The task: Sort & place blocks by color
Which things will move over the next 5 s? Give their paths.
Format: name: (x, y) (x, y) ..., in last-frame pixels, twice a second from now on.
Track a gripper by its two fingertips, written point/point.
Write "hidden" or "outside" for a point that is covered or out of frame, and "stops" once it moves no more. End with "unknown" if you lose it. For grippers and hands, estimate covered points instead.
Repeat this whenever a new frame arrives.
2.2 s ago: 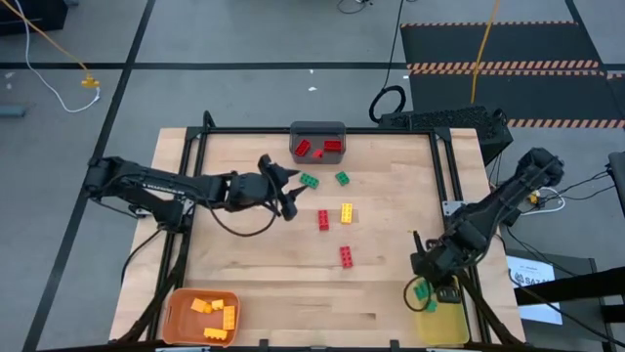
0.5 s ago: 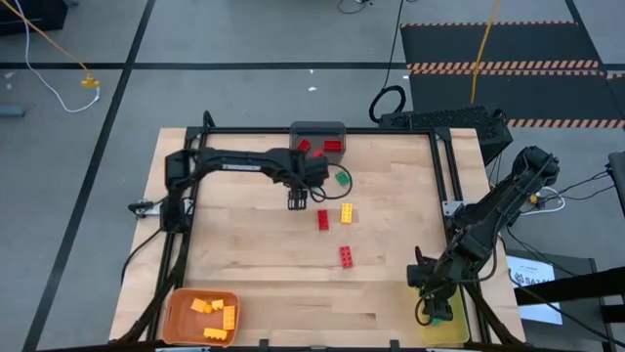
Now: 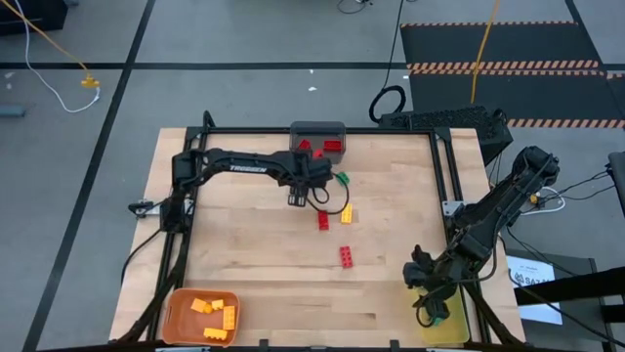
long green brick: hidden hidden hidden hidden (314, 214) hidden hidden (330, 233) (330, 250) (329, 250) hidden
robot's left gripper: (305, 171)/(304, 183) (306, 173)/(304, 185) (306, 176)/(304, 187) (301, 196)/(298, 208) (307, 201)/(304, 214) (308, 210)/(306, 222) (310, 212)/(310, 219) (334, 228)/(334, 236) (333, 251)/(332, 254) (322, 250)/(323, 258) (320, 243)/(325, 261)
robot's right gripper: (414, 307)/(410, 290) (409, 306)/(404, 289) (408, 306)/(403, 289) (408, 306)/(403, 288) (407, 305)/(402, 287) (407, 305)/(402, 288) (394, 292)/(390, 275) (367, 269)/(365, 250) (360, 259)/(358, 243) stops

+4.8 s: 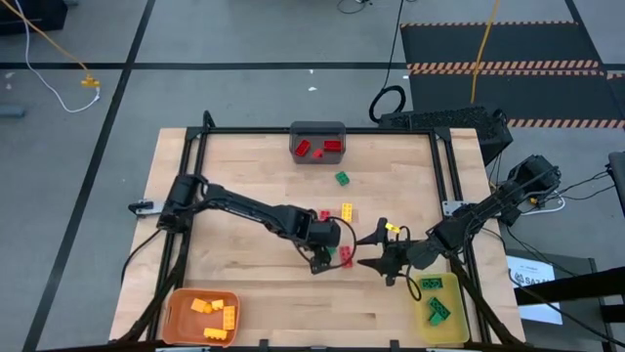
long green brick: (328, 250) hidden hidden (344, 256) (348, 257) (356, 260) (375, 268) (402, 283) (426, 299) (426, 309) (428, 322)
robot's left gripper: (323, 240)/(327, 257) (321, 242)/(325, 257) (332, 260)/(332, 268) (341, 254)/(340, 261) (345, 252)/(344, 259) (344, 252)/(343, 263) (320, 227)/(320, 243) (322, 217)/(324, 232) (333, 205)/(337, 220) (334, 214)/(337, 230) (327, 207)/(334, 221)
robot's right gripper: (357, 260)/(354, 243) (357, 259)/(355, 243) (357, 259)/(354, 243) (359, 263)/(356, 249) (354, 262)/(351, 248) (349, 254)/(349, 249) (363, 250)/(363, 245) (413, 291)/(409, 286) (447, 298)/(447, 294) (442, 301)/(443, 293) (433, 306)/(430, 299)

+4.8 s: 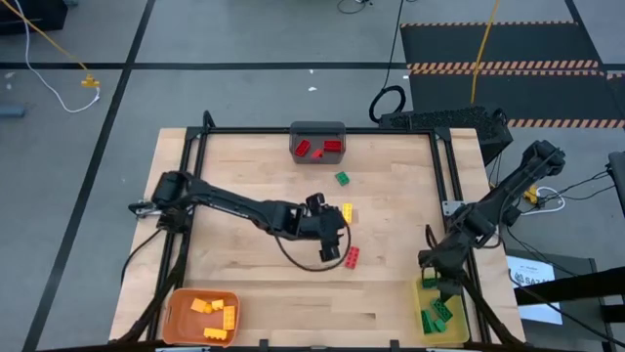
red brick: hidden hidden (325, 221) (323, 222) hidden hidden hidden (339, 239) (339, 239) (339, 237) (335, 221)
robot's left gripper: (339, 217)/(344, 232) (316, 196)/(324, 207) (319, 206)/(327, 216) (322, 212)/(331, 221) (314, 214)/(323, 224) (330, 216)/(332, 223) (339, 221)/(340, 228) (337, 236)/(338, 244) (340, 237)/(341, 245) (340, 236)/(340, 245) (323, 202)/(325, 212)
robot's right gripper: (443, 303)/(444, 295) (415, 297)/(405, 289) (406, 291)/(395, 280) (406, 291)/(396, 280) (406, 291)/(396, 280) (384, 263)/(379, 248) (361, 245)/(360, 233) (346, 244)/(346, 230) (342, 243)/(342, 232) (342, 242)/(342, 237) (342, 232)/(342, 228)

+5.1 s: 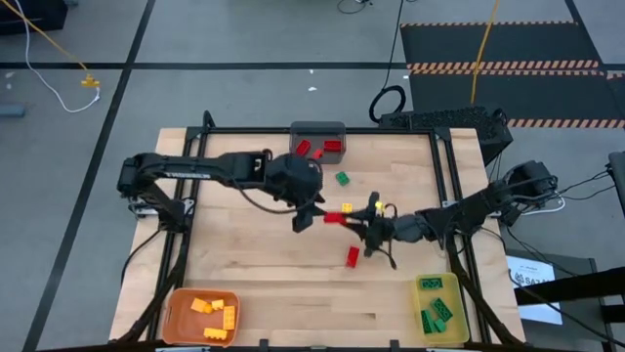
red brick: (334, 218) (333, 177) (332, 144) (332, 142) stops
robot's left gripper: (325, 203)/(326, 213) (325, 224)/(325, 236) (332, 233)/(334, 246) (333, 229)/(335, 241) (321, 226)/(324, 237) (316, 219)/(320, 231) (317, 216)/(320, 227) (316, 216)/(320, 227) (316, 216)/(320, 227) (316, 217)/(319, 228) (315, 206)/(318, 216)
robot's right gripper: (341, 221)/(341, 216) (331, 165)/(333, 160) (336, 146)/(337, 141) (330, 144)/(338, 130) (332, 168)/(337, 153) (354, 213)/(349, 198) (348, 216)/(341, 203) (338, 229)/(333, 214) (340, 224)/(337, 213) (344, 221)/(342, 214) (343, 213)/(342, 204)

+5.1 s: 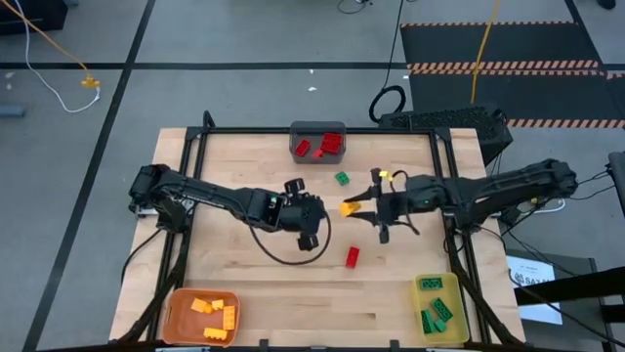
yellow brick: (350, 208) (353, 242) (353, 234) (352, 231) (352, 229) (352, 226) (349, 231) stops
robot's left gripper: (318, 205)/(321, 216) (339, 204)/(338, 221) (356, 215)/(353, 240) (358, 220)/(354, 241) (355, 218)/(350, 234) (353, 217)/(347, 231) (355, 217)/(348, 231) (352, 225)/(348, 235) (353, 226)/(348, 235) (352, 226)/(347, 236) (351, 233)/(349, 237)
robot's right gripper: (346, 213)/(345, 204) (351, 244)/(348, 235) (348, 233)/(346, 224) (348, 236)/(346, 227) (348, 232)/(346, 223) (348, 229)/(346, 220) (345, 236)/(343, 228) (344, 236)/(342, 228) (344, 234)/(342, 226) (344, 236)/(342, 228) (345, 240)/(342, 230)

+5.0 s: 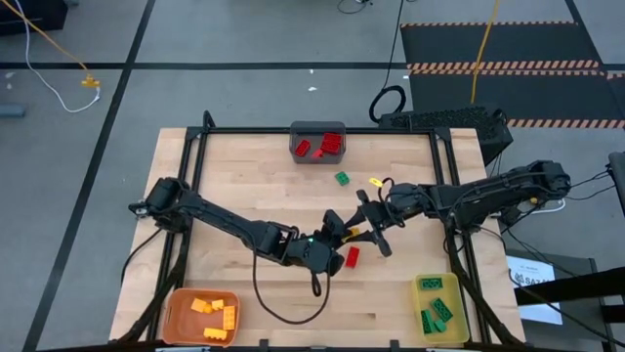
yellow brick: (351, 234) (334, 233) (314, 244) (299, 258) (280, 272) hidden hidden (206, 322) stops
robot's left gripper: (351, 233)/(349, 237) (335, 231)/(333, 235) (313, 240)/(313, 245) (296, 255)/(298, 261) (273, 272)/(275, 278) (235, 299)/(237, 305) (208, 302)/(211, 309) (219, 283)/(229, 306) (278, 241)/(283, 260) (324, 227)/(326, 247) (358, 234)/(357, 255)
robot's right gripper: (345, 240)/(342, 230) (339, 222)/(338, 207) (344, 217)/(345, 205) (347, 228)/(348, 217) (349, 239)/(349, 228) (349, 240)/(349, 229) (349, 240)/(349, 229) (349, 240)/(349, 229) (352, 241)/(351, 229) (362, 253)/(359, 240) (369, 259)/(366, 247)

